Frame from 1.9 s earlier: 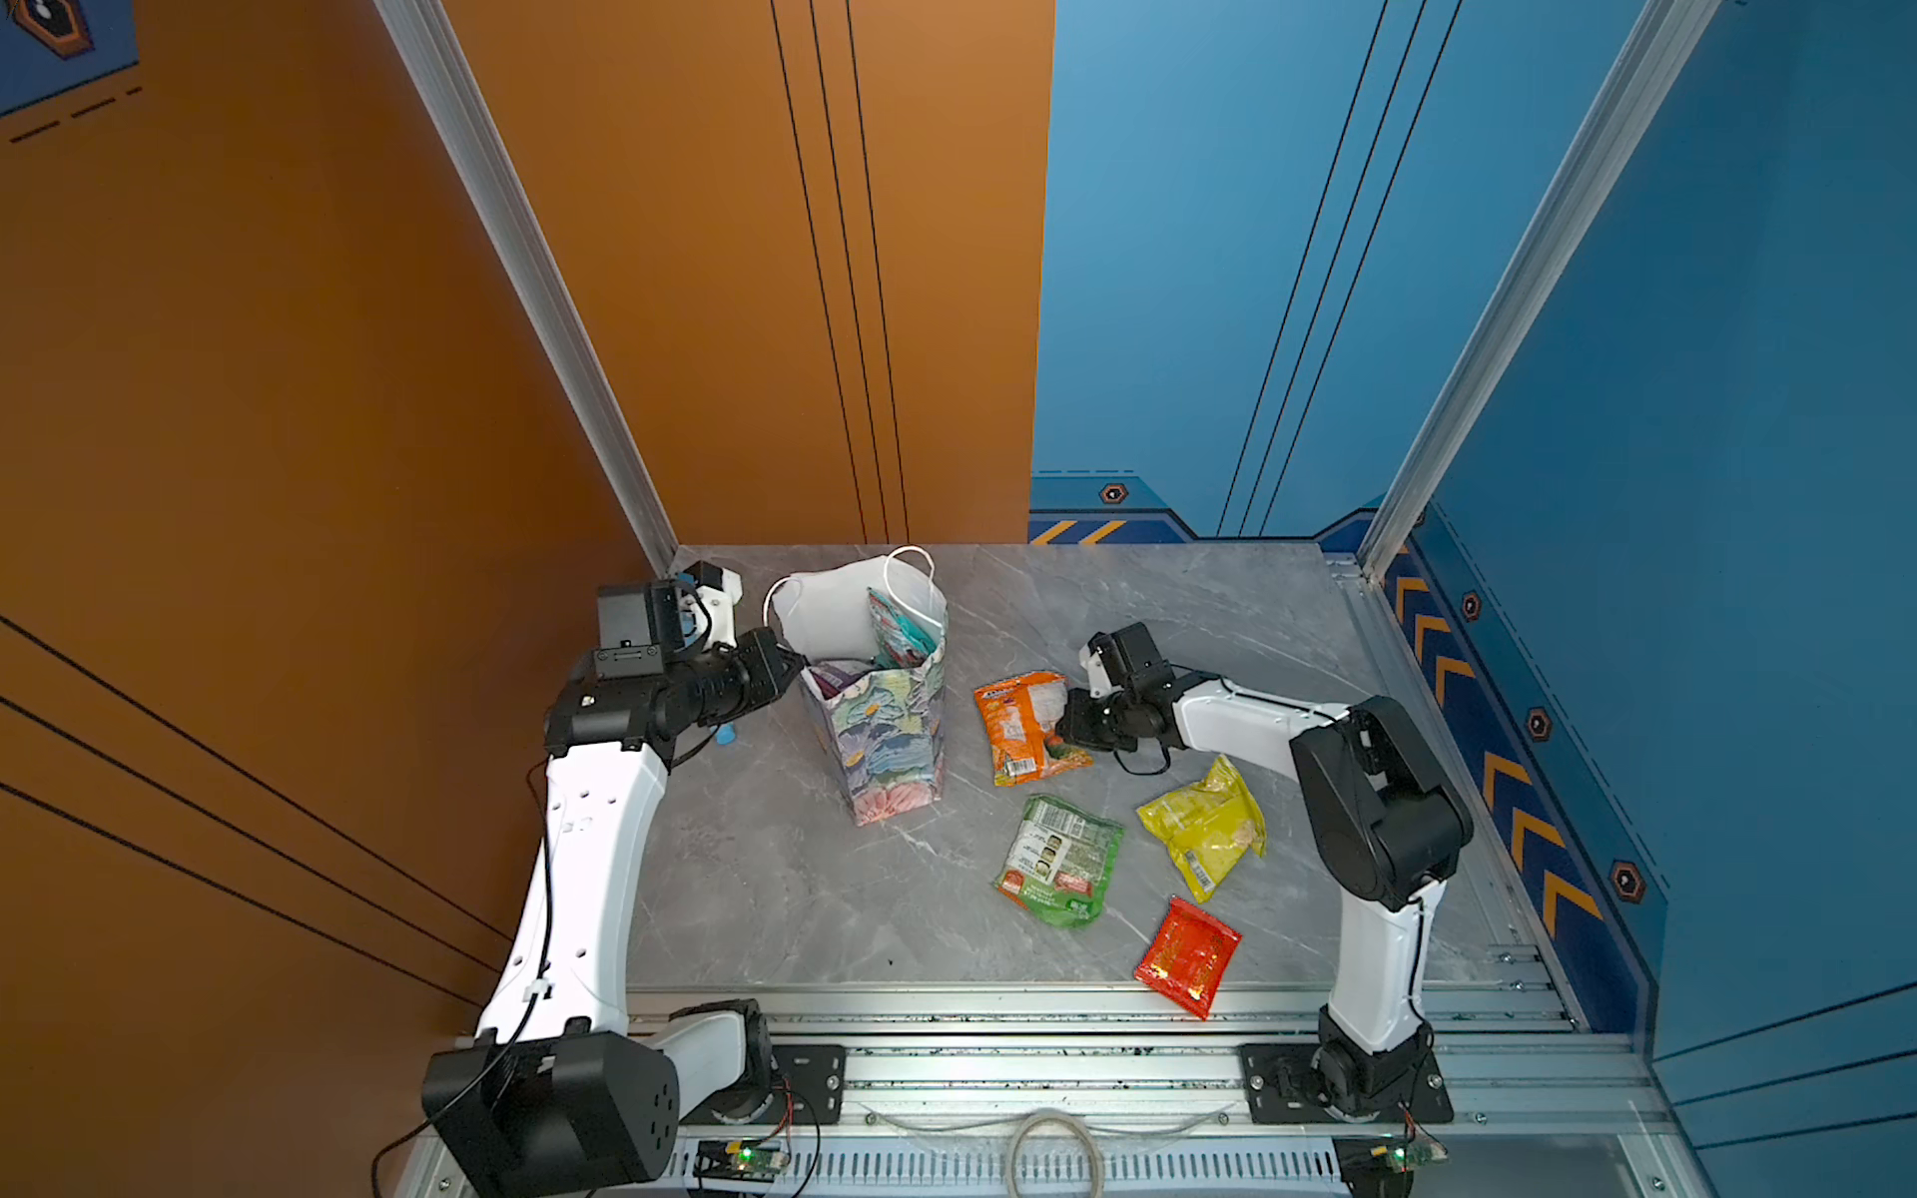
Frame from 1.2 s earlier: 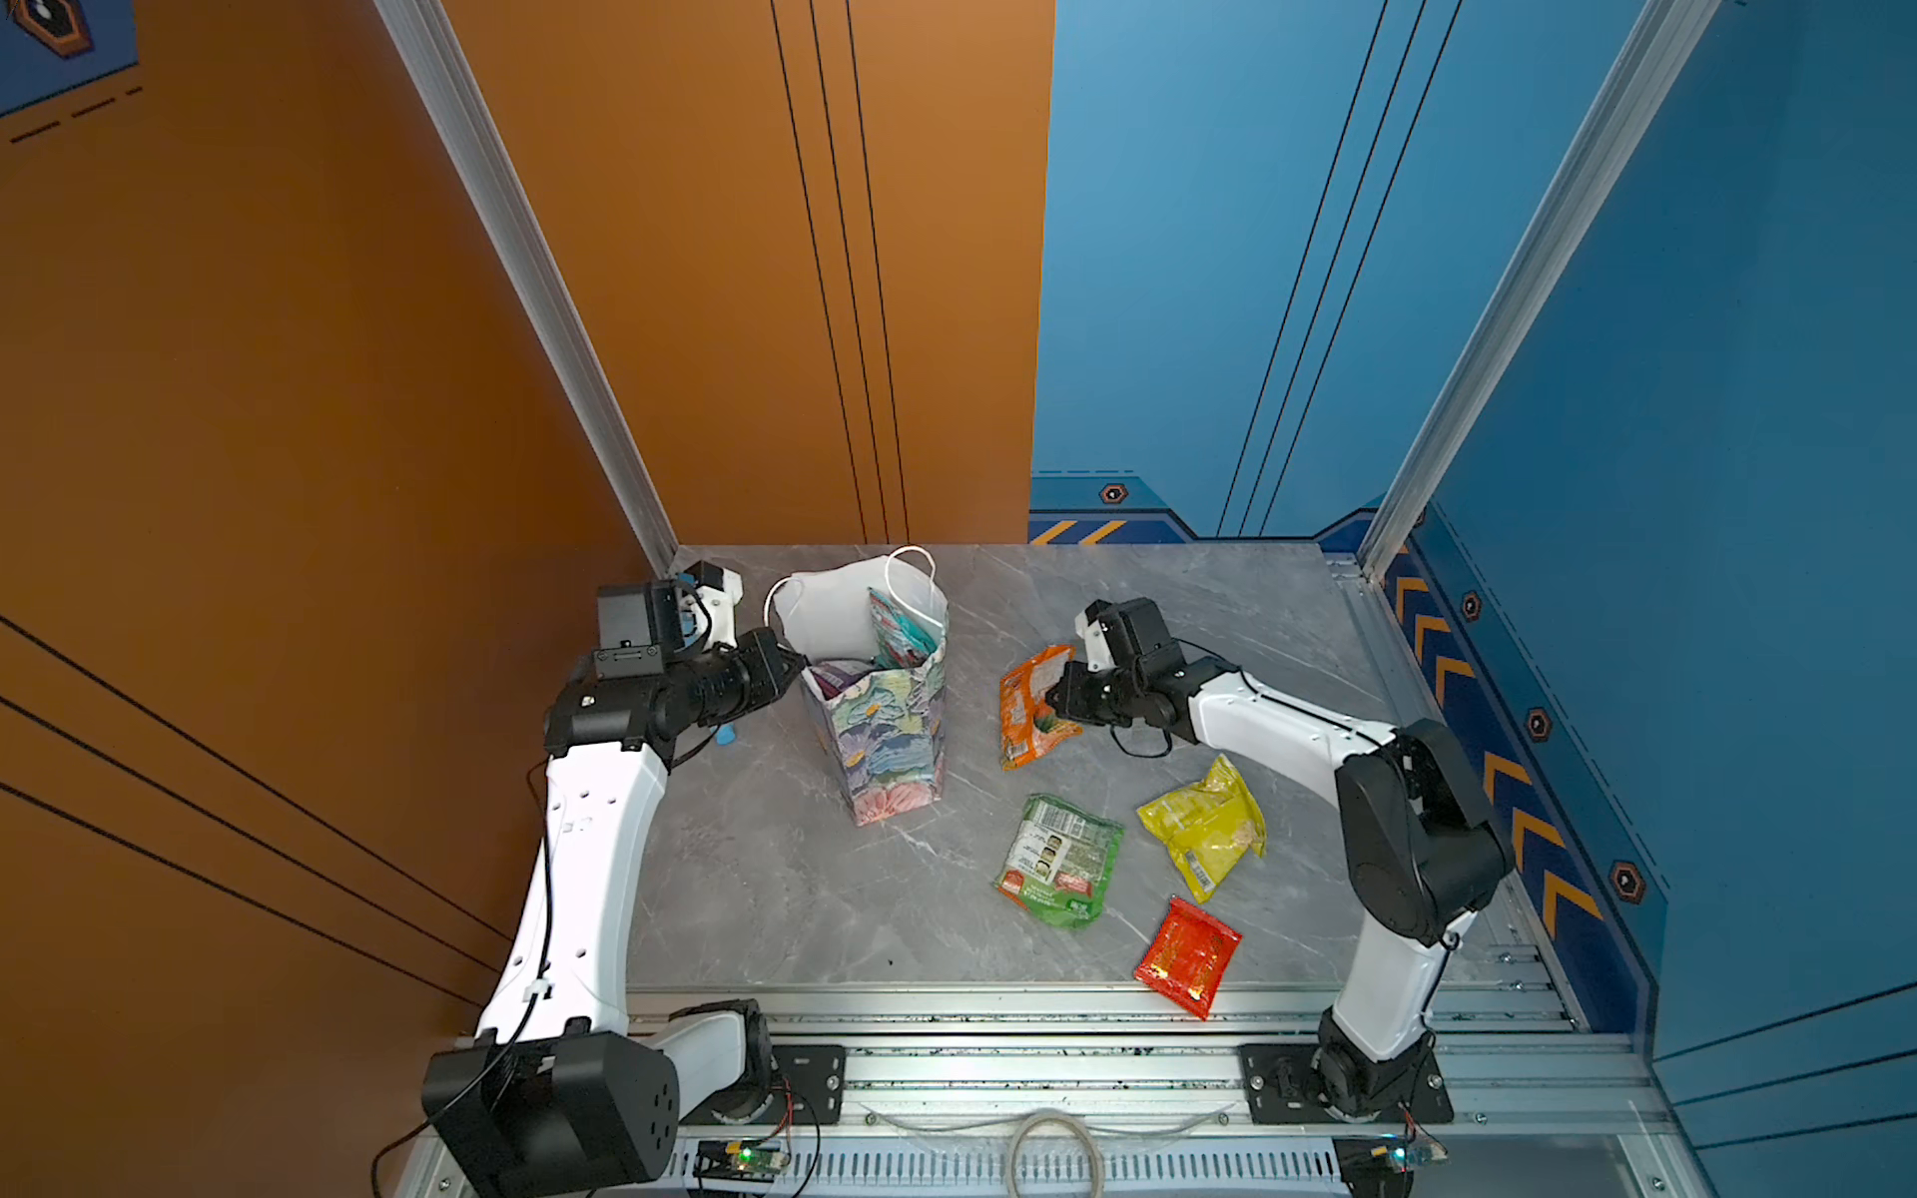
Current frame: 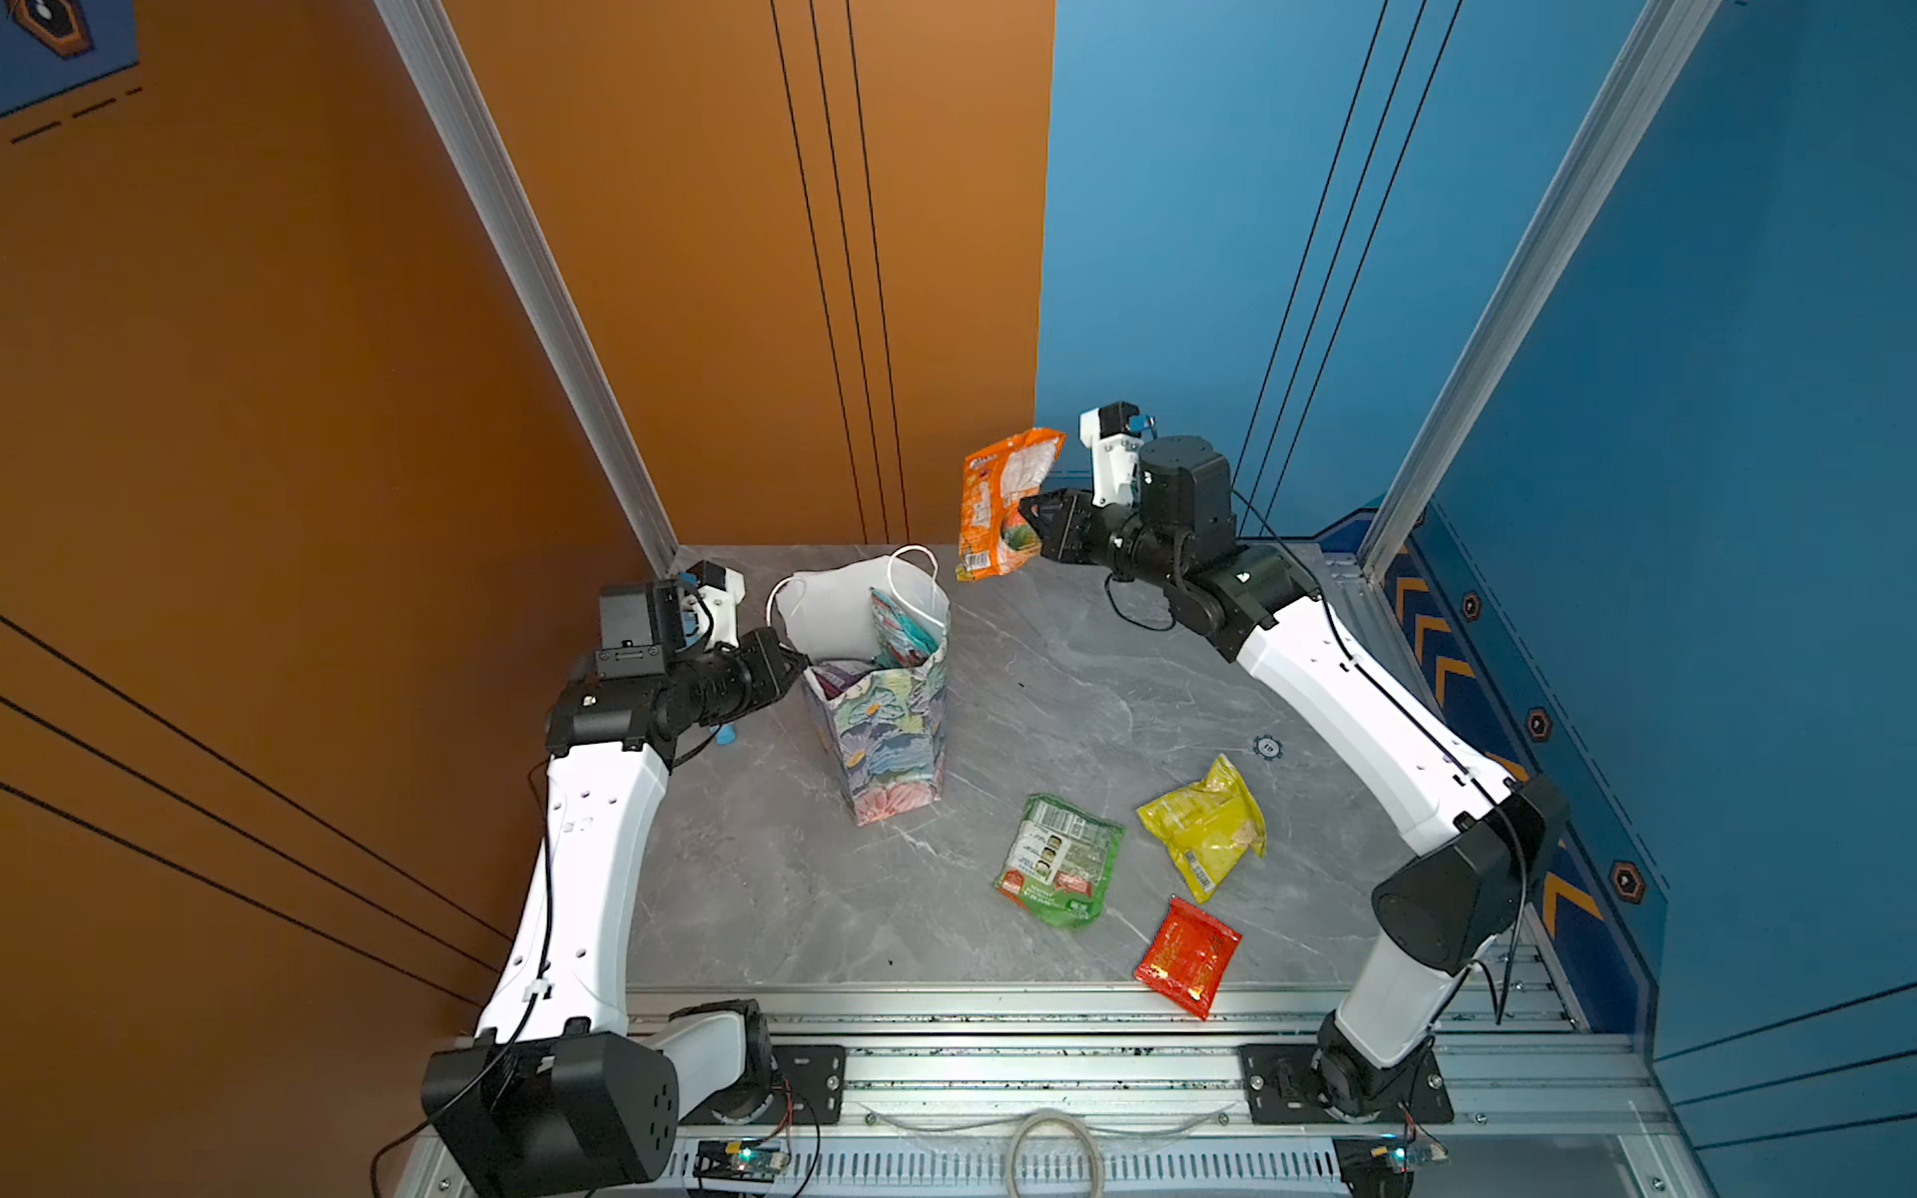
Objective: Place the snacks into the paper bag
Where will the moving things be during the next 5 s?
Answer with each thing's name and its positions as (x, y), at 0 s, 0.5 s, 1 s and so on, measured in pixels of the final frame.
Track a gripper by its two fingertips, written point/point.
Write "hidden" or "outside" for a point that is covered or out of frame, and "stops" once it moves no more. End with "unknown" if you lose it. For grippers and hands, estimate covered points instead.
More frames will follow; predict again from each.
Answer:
orange snack packet: (1006, 503) (922, 452) (851, 527) (862, 575) (858, 597) (852, 612) (860, 620) (857, 632) (867, 651) stops
robot's right gripper: (1022, 506)/(1026, 506) (943, 458)/(947, 458) (873, 524)/(878, 523) (884, 574)/(889, 573) (870, 595)/(874, 594) (870, 635)/(873, 634) (877, 632)/(881, 631) (866, 630)/(870, 629) (884, 615)/(920, 613) (998, 626)/(1038, 625) (1174, 717)/(1219, 732)

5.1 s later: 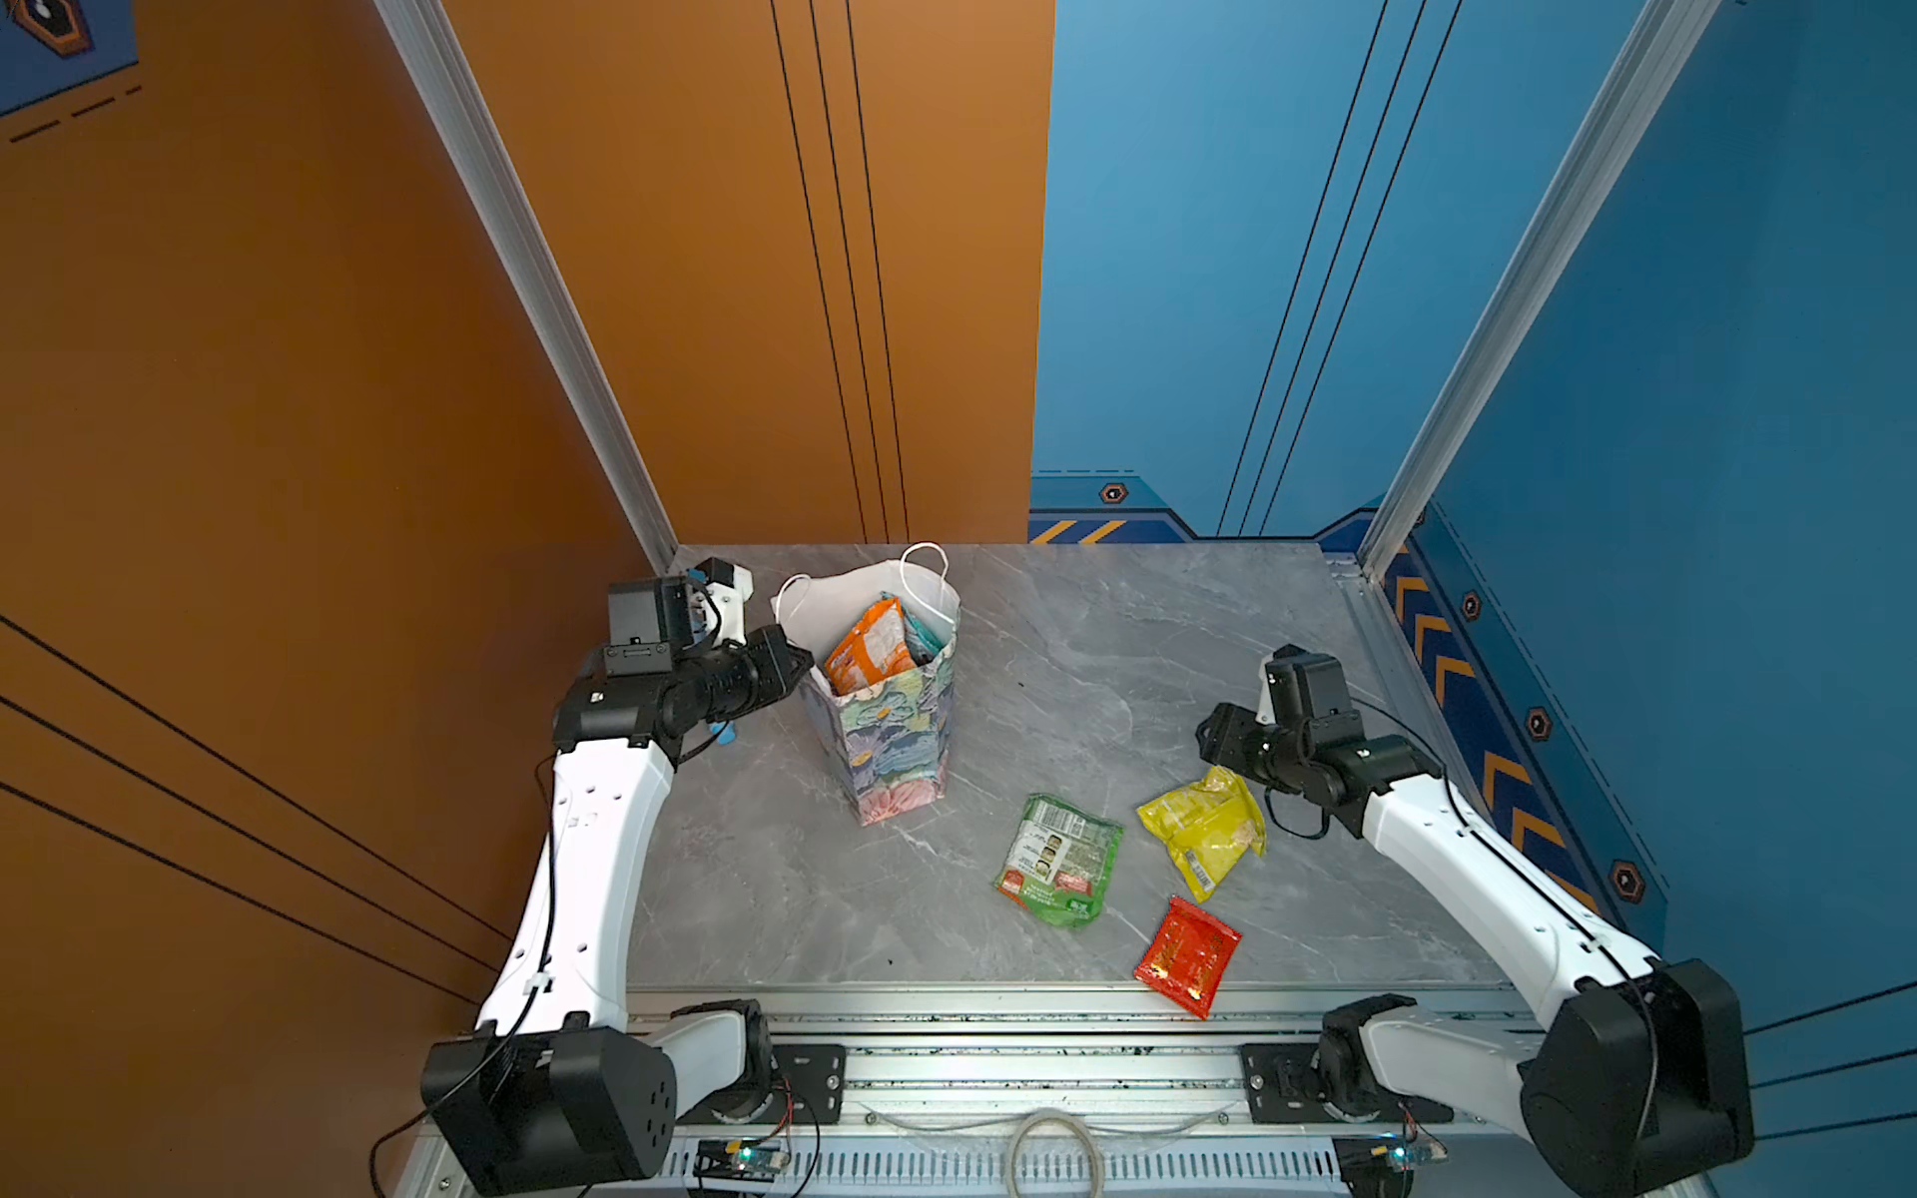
yellow snack packet: (1204, 827) (1191, 811) (1178, 795) (1164, 767) (1121, 688) (1024, 596) (920, 530) (869, 554) (863, 632) (881, 659) (875, 652)
robot's right gripper: (1198, 732)/(1242, 750) (1213, 762)/(1251, 778) (1222, 763)/(1224, 764) (1209, 711)/(1211, 712) (1162, 629)/(1164, 630) (1060, 532)/(1062, 532) (948, 458)/(950, 458) (871, 493)/(873, 493) (860, 574)/(861, 573) (872, 604)/(873, 603) (864, 593)/(865, 592)

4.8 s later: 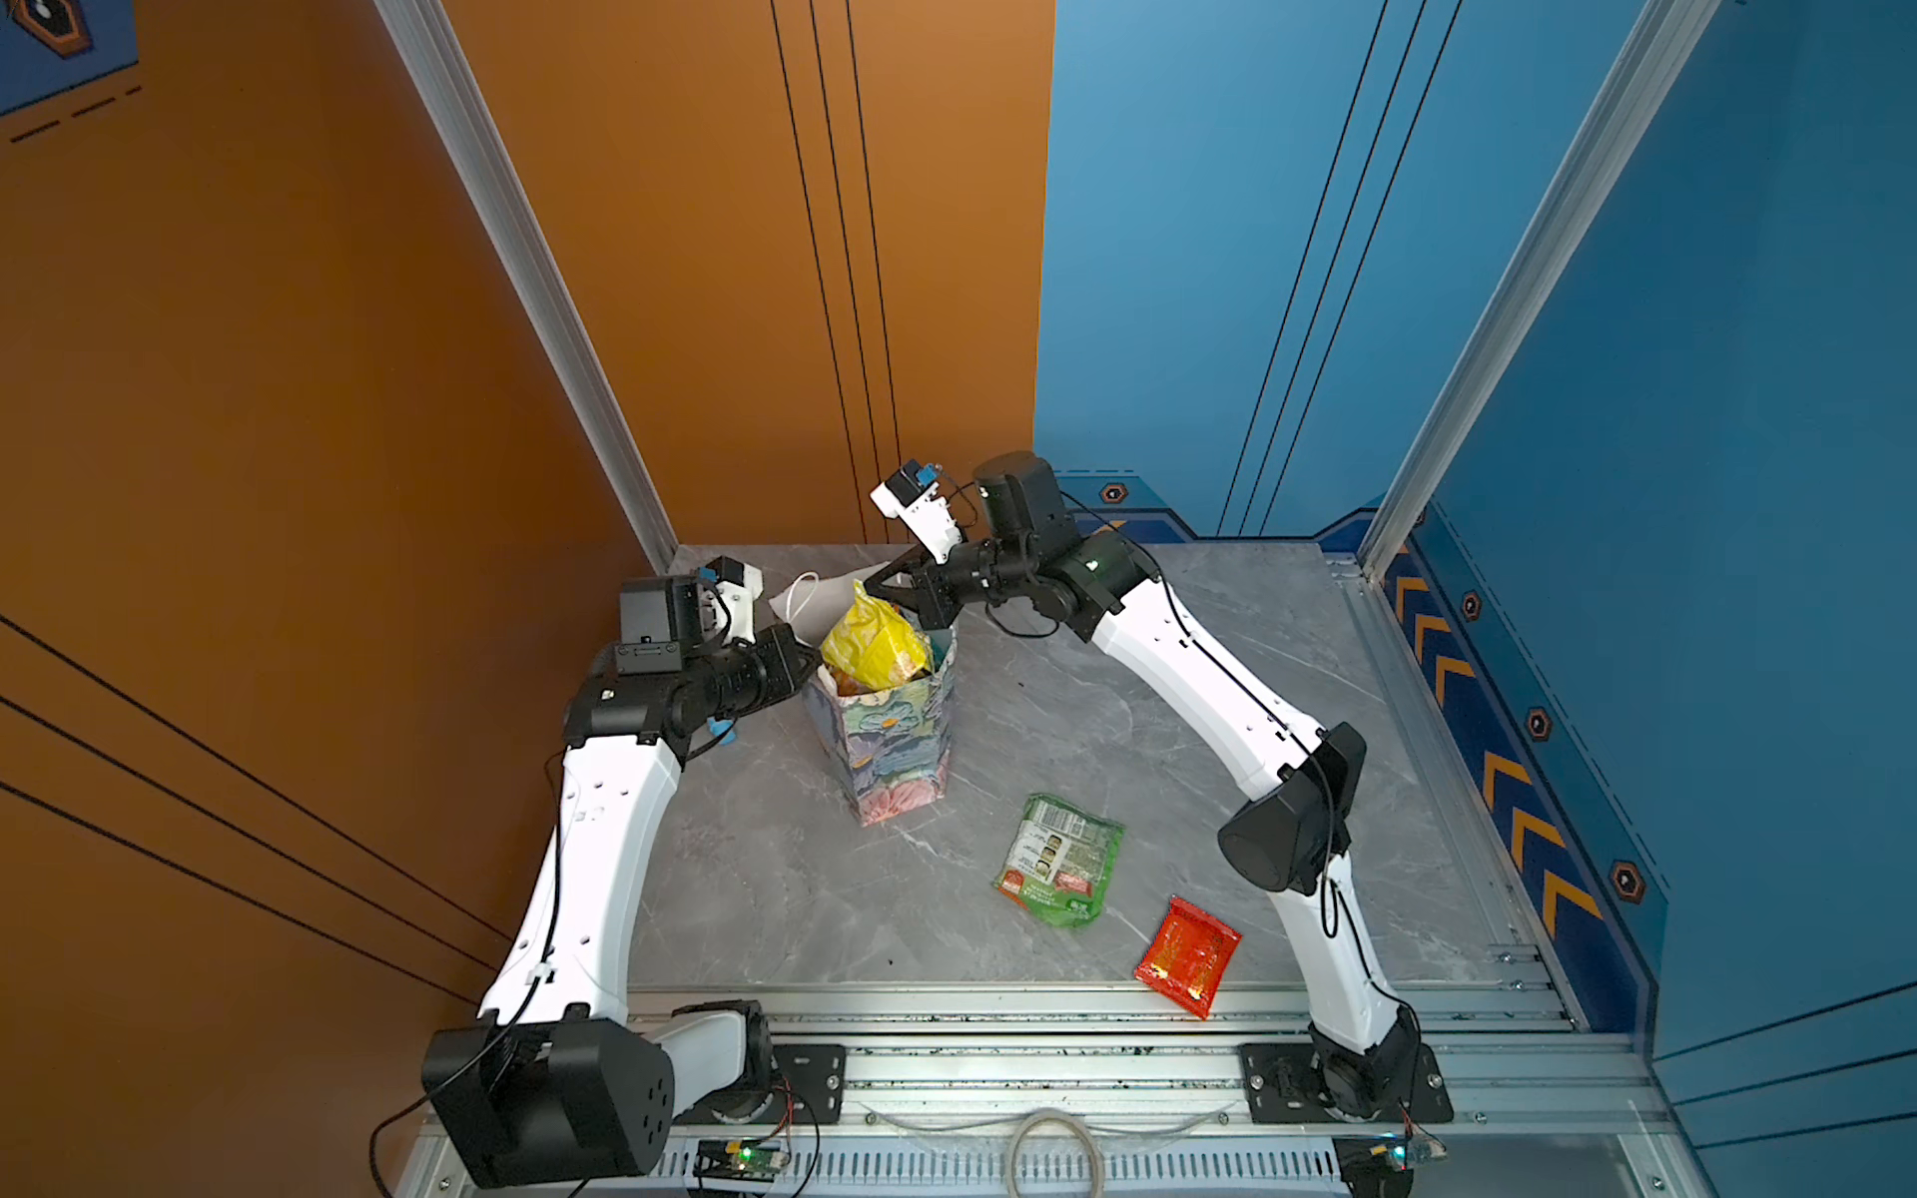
yellow snack packet: (875, 644) (877, 667) stops
red snack packet: (1189, 955) (1189, 955) (1189, 955) (1189, 955) (1189, 955) (1189, 955) (1187, 961) (1168, 939) (1147, 896) (1138, 873) (1137, 872)
robot's right gripper: (867, 588)/(869, 587) (856, 627)/(857, 625) (856, 655)/(859, 651) (853, 675)/(875, 643) (945, 617)/(995, 580) (1137, 773)/(1195, 787) (1155, 907)/(1225, 946) (1137, 915)/(1207, 955) (1114, 848)/(1166, 879) (1179, 854)/(1213, 882) (1172, 863)/(1198, 890)

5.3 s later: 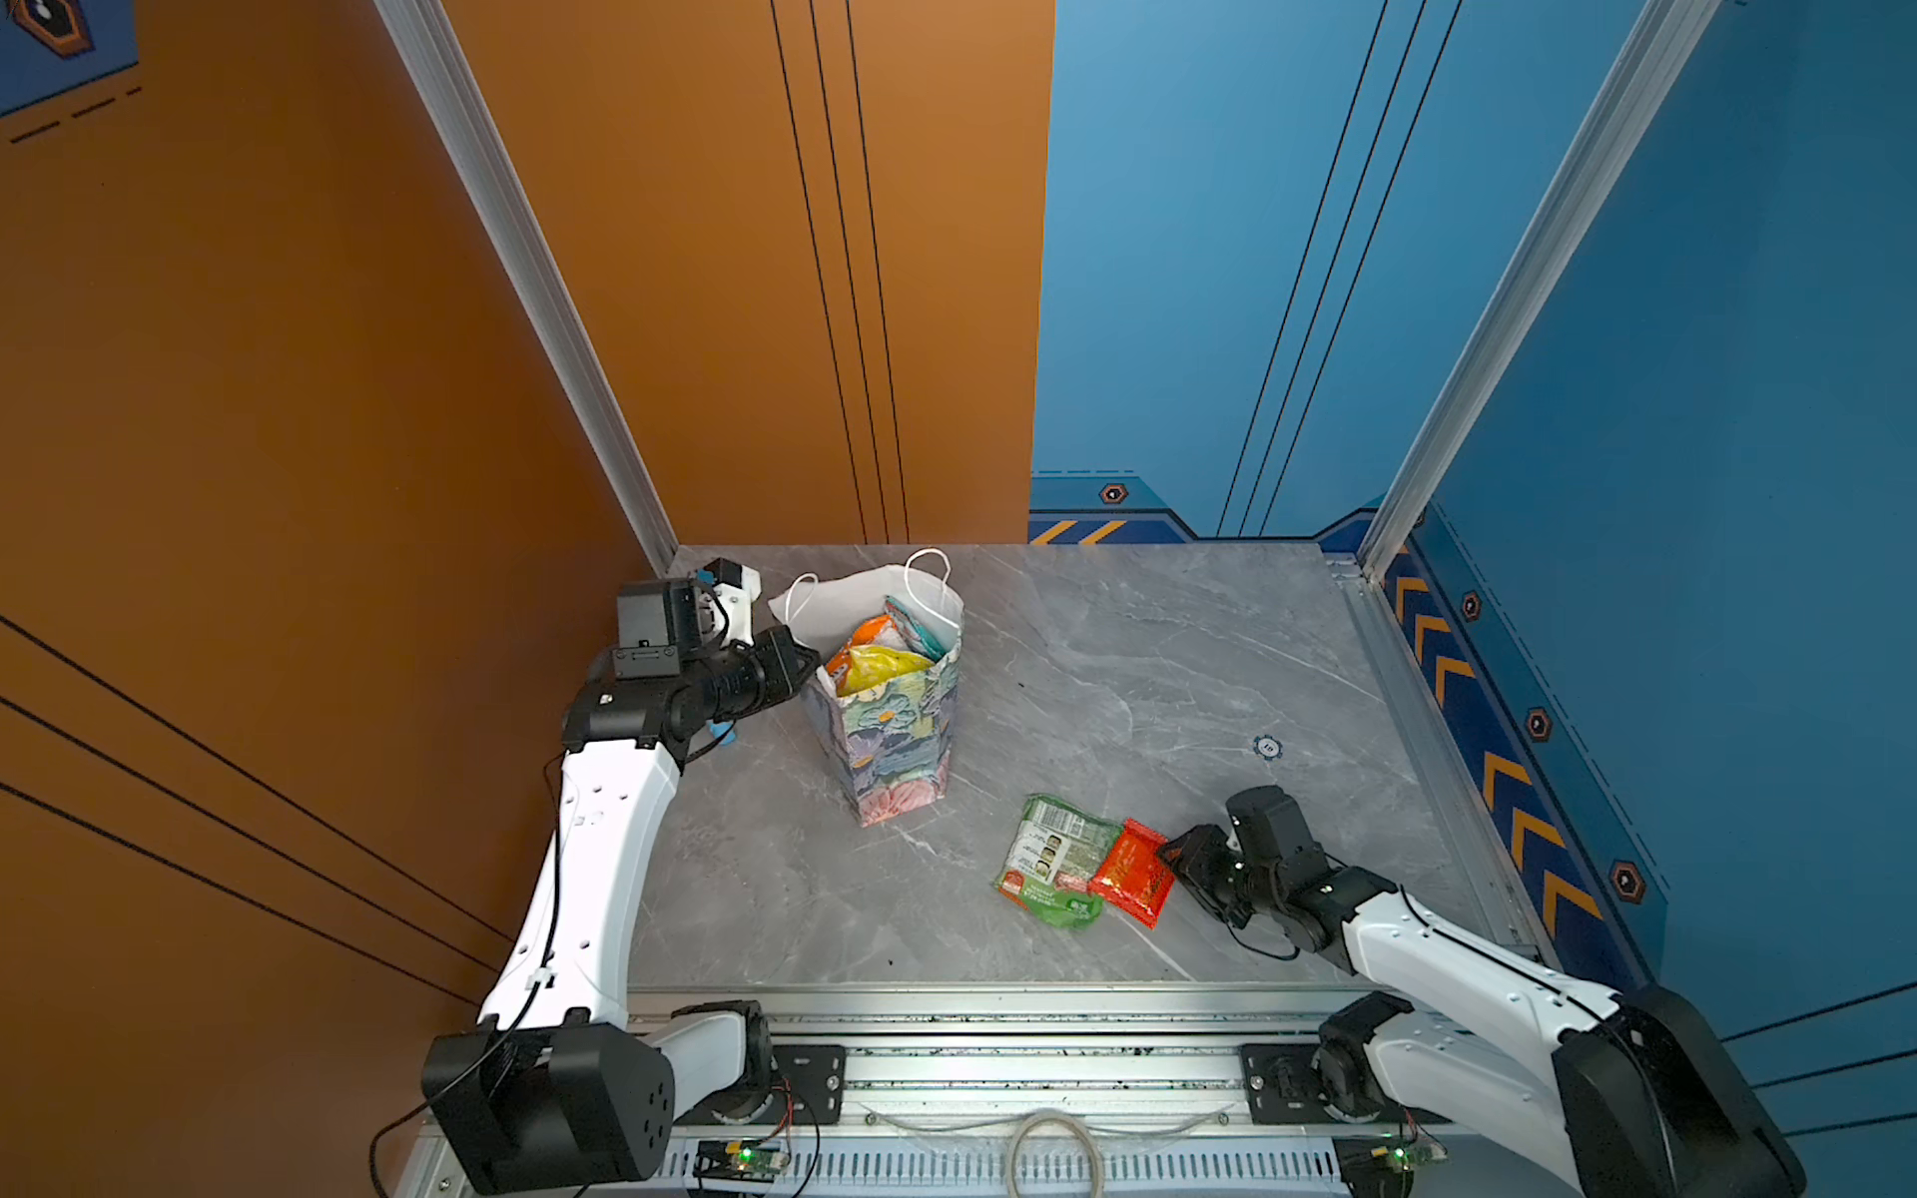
red snack packet: (1135, 872) (1125, 857) (1135, 813) (1128, 763) (1071, 698) (955, 622) (872, 592) (851, 624) (851, 645) (851, 665) (851, 665)
robot's right gripper: (1159, 854)/(1181, 878) (1150, 858)/(1151, 860) (1155, 790)/(1156, 792) (1153, 752)/(1155, 753) (1081, 679)/(1082, 680) (956, 602)/(958, 602) (872, 562)/(874, 562) (849, 608)/(850, 608) (827, 641)/(852, 641) (894, 577)/(929, 576) (1011, 717)/(1057, 720)

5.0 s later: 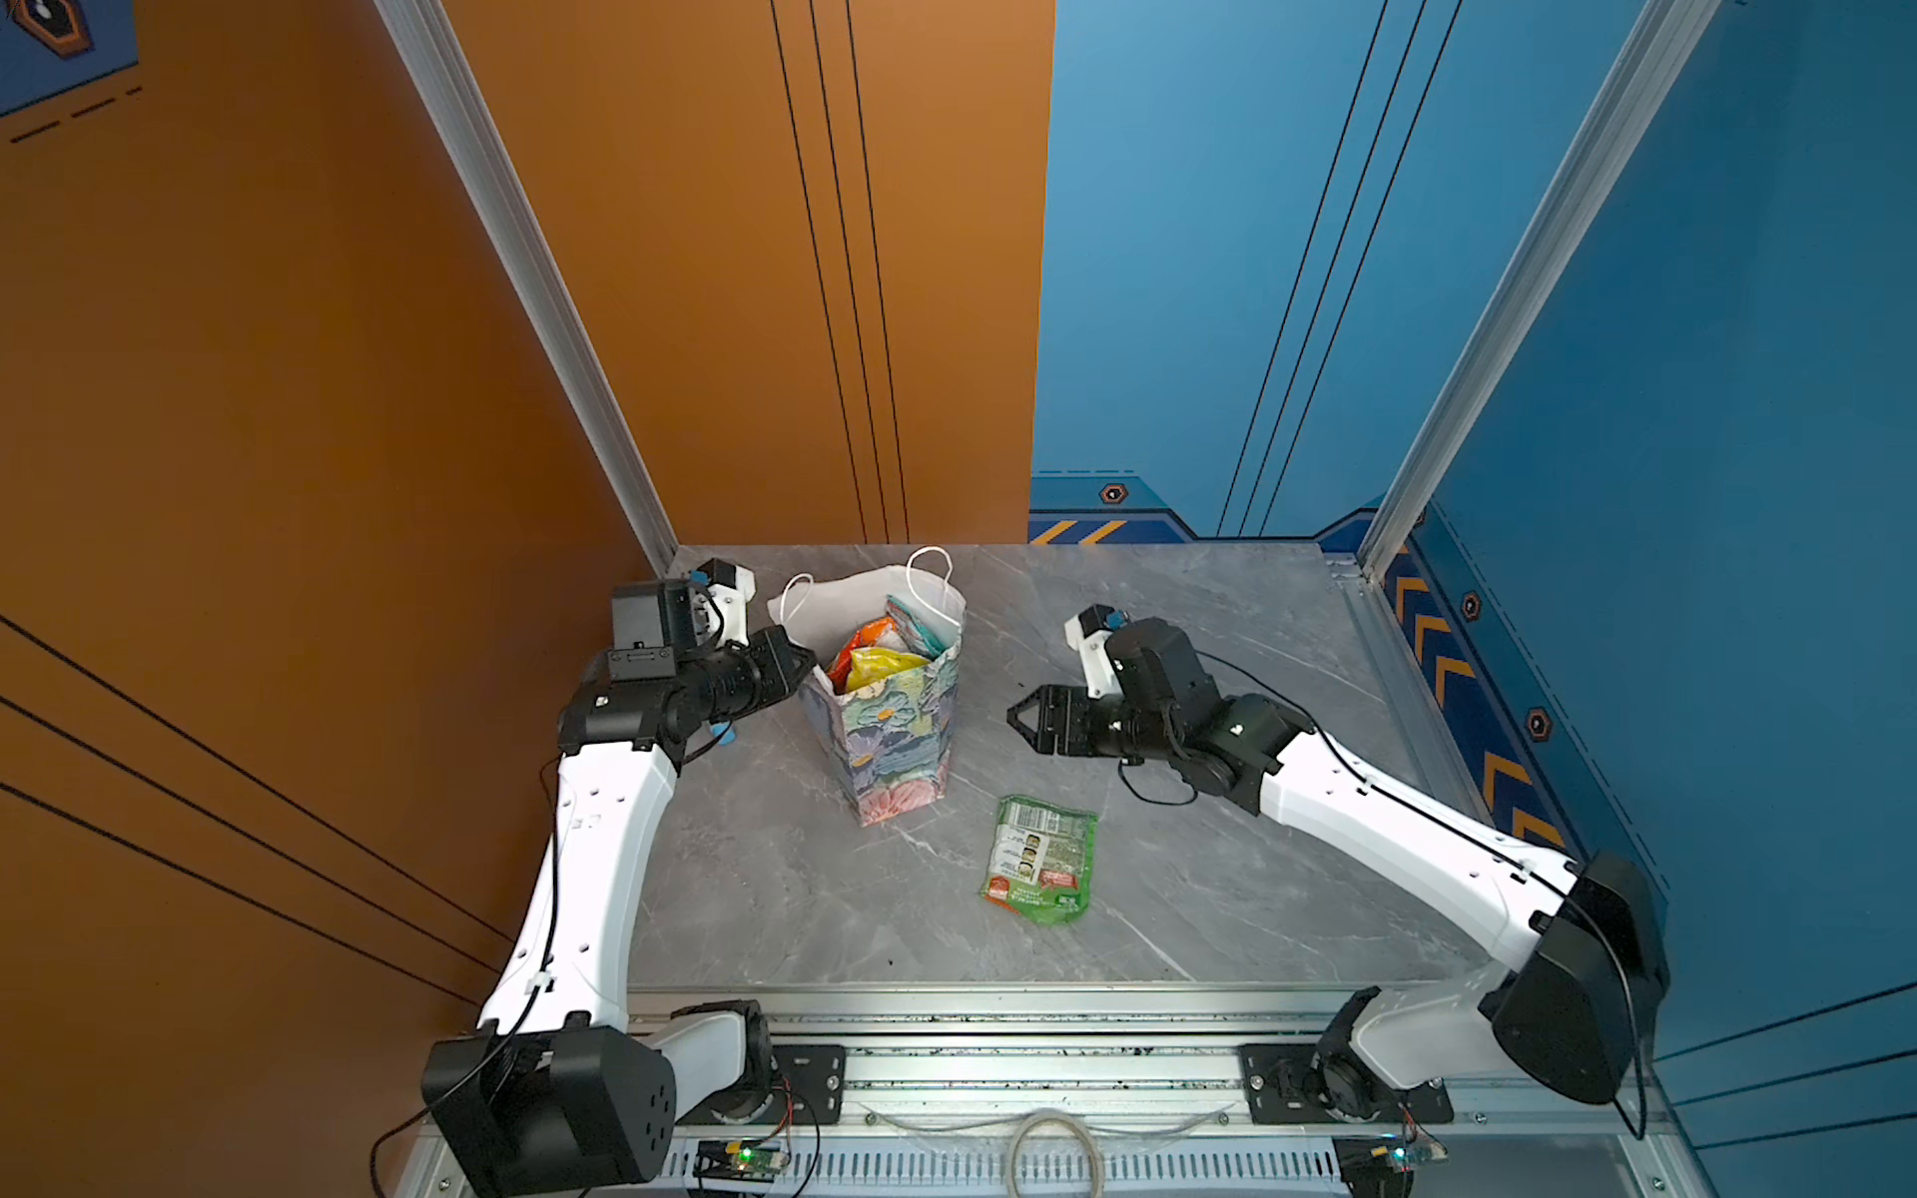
green snack packet: (1039, 860) (1039, 860) (1037, 860) (1027, 851) (1020, 841) (995, 826) (967, 814) (961, 811) (970, 806) (1001, 768) (1014, 677)
robot's right gripper: (1010, 717)/(1057, 720) (1056, 838)/(1106, 858) (1049, 878)/(1094, 909) (1048, 877)/(1072, 898) (1056, 856)/(1074, 873) (1022, 829)/(1042, 845) (987, 820)/(1006, 834) (986, 820)/(995, 827) (988, 821)/(990, 822) (1017, 764)/(1019, 764) (1059, 677)/(1060, 677)

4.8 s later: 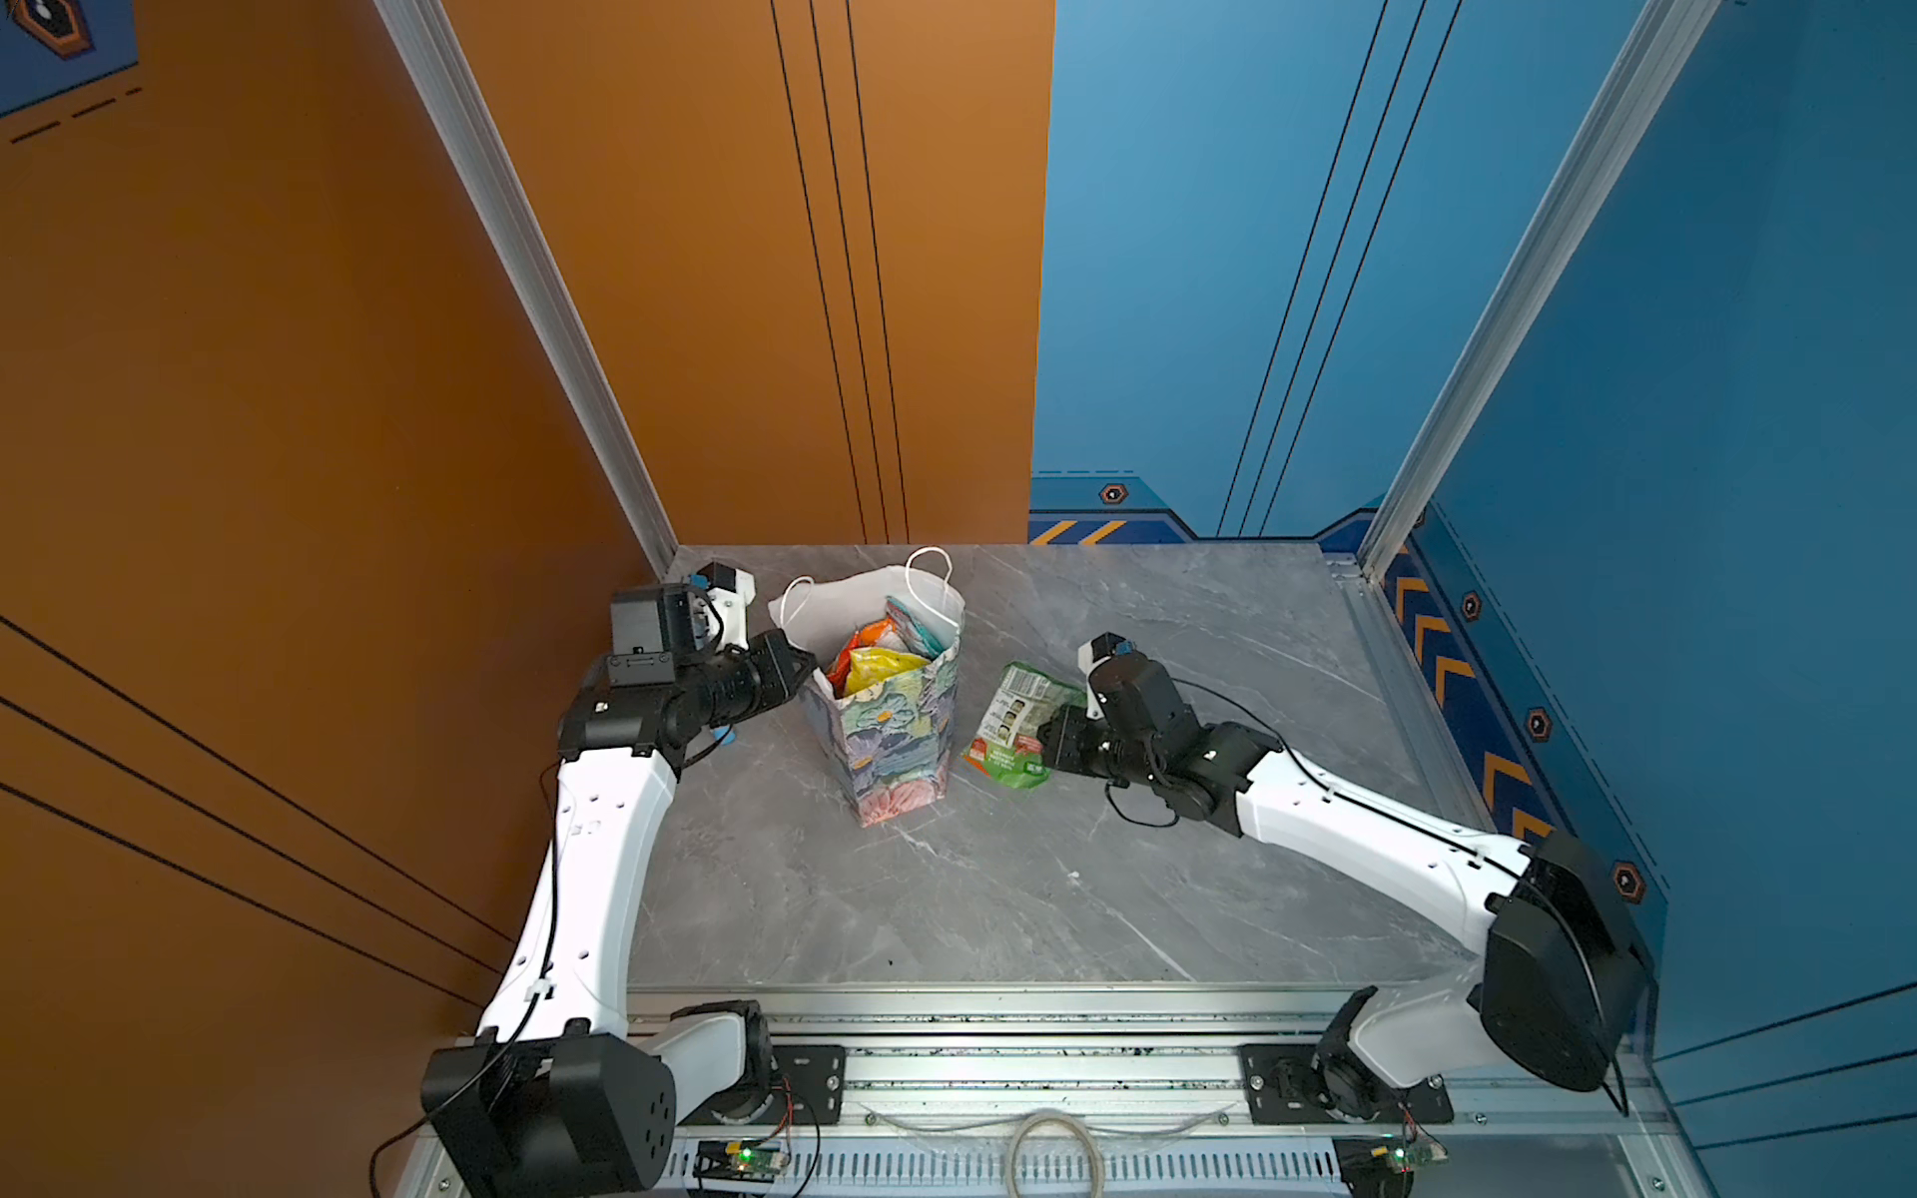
green snack packet: (1021, 728) (1006, 619) (935, 571) (880, 587) (889, 612) (878, 634) (872, 651) (852, 655) (855, 654) (865, 651) (873, 657)
robot's right gripper: (1041, 732)/(1043, 733) (1054, 614)/(1056, 615) (957, 590)/(959, 590) (892, 575)/(894, 575) (921, 608)/(923, 608) (899, 646)/(901, 645) (901, 654)/(903, 653) (870, 669)/(872, 668) (890, 653)/(891, 652) (901, 642)/(932, 638) (955, 580)/(992, 575)

